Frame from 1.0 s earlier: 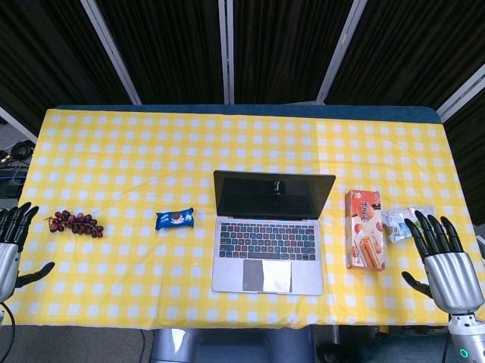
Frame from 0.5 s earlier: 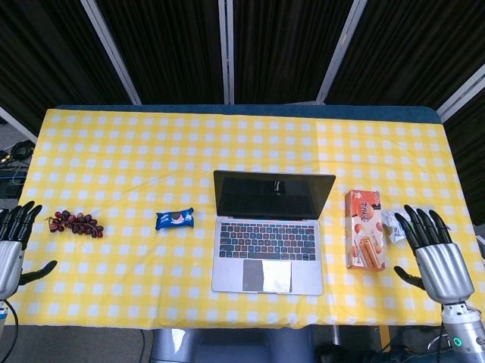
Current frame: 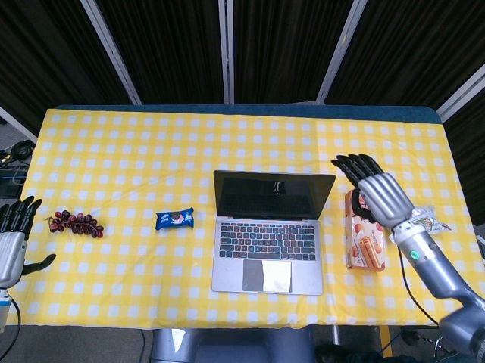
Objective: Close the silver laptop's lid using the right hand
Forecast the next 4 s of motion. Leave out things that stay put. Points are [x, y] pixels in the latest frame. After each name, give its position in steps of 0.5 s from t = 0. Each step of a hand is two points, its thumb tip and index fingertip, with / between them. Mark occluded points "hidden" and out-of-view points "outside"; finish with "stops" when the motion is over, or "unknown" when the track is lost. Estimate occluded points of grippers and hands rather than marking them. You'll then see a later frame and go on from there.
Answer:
silver laptop: [270, 231] [270, 231] [270, 231] [267, 247] [266, 257] stops
right robot hand: [355, 192]/[332, 161] [306, 181]/[281, 155] [295, 188]/[274, 172] [289, 211]/[266, 197] [291, 256]/[266, 242] [293, 278]/[269, 267] [299, 282]/[278, 275] [320, 270]/[293, 247] [370, 253]/[352, 206]

